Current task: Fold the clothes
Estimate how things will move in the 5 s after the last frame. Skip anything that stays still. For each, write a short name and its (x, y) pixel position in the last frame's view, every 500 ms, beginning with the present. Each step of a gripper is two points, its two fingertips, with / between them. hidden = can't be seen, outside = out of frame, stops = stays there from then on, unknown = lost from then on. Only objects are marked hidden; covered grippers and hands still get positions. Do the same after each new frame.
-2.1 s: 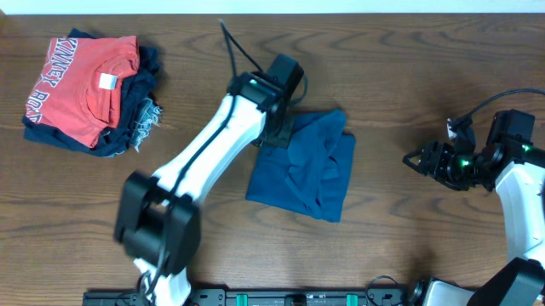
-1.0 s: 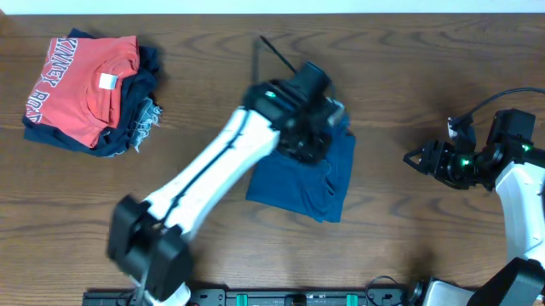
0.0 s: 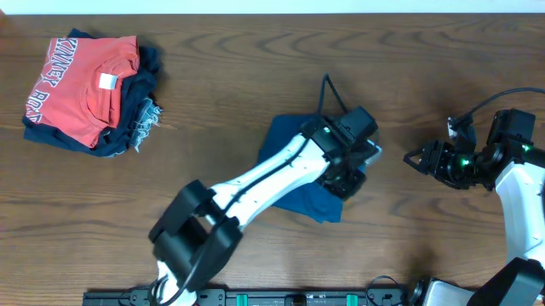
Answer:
robot's left gripper: (348, 187)/(349, 188) (277, 142)/(280, 143) (274, 179)/(279, 181) (260, 158)/(276, 161) (274, 174)/(275, 174) (275, 171)/(276, 171) (258, 139)/(260, 139) (279, 168)/(281, 168) (272, 157)/(275, 157) (246, 147)/(268, 143) (242, 172)/(269, 165)
robot's right gripper: (405, 158)/(423, 168) (372, 157)/(382, 158) (334, 189)/(338, 188) (336, 189)/(340, 189) (338, 148)/(342, 148) (333, 166)/(335, 166) (340, 175)/(345, 176) (341, 158)/(347, 158) (339, 182)/(346, 183) (331, 172)/(345, 170) (335, 182)/(337, 182)

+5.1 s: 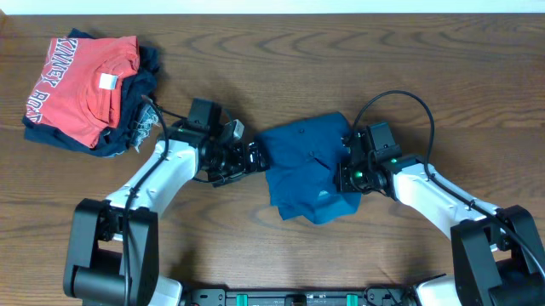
blue folded shorts: (310, 167) (311, 167) (315, 167) (291, 161) (206, 83) (117, 65) (93, 79) (90, 83) (96, 84) (94, 83) (90, 83)
robot's left gripper: (242, 175)/(270, 166) (277, 175)/(301, 165) (300, 171)/(307, 168) (287, 179)/(289, 178) (190, 62)/(192, 60) (80, 67)/(82, 64) (68, 127)/(80, 94) (10, 126)/(16, 114) (77, 83)/(77, 83) (66, 90)/(78, 79) (114, 104)/(141, 100)
robot's right gripper: (335, 181)/(336, 181) (333, 181)/(334, 181) (334, 181)/(334, 181) (356, 180)/(356, 180) (377, 152)/(377, 152) (377, 153)/(377, 153) (377, 155)/(377, 155) (377, 155)/(377, 155) (380, 157)/(380, 157) (382, 160)/(382, 160) (396, 140)/(396, 140)

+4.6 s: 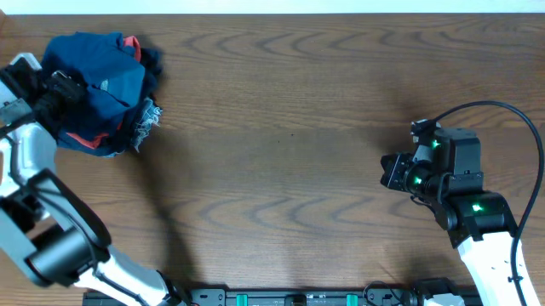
robot's left gripper: (65, 90)/(79, 78) (127, 117)/(158, 115) (135, 158)/(186, 165) (134, 157)/(186, 164) (134, 157)/(186, 164) (134, 157)/(186, 164) (134, 157)/(186, 164) (134, 157)/(186, 164) (132, 143)/(186, 154) (132, 149)/(186, 157) (144, 162)/(194, 167)
robot's right gripper: (383, 161)/(383, 161) (395, 139)/(396, 139) (378, 162)/(426, 153) (379, 176)/(427, 168) (409, 155)/(465, 145) (387, 178)/(434, 166) stops

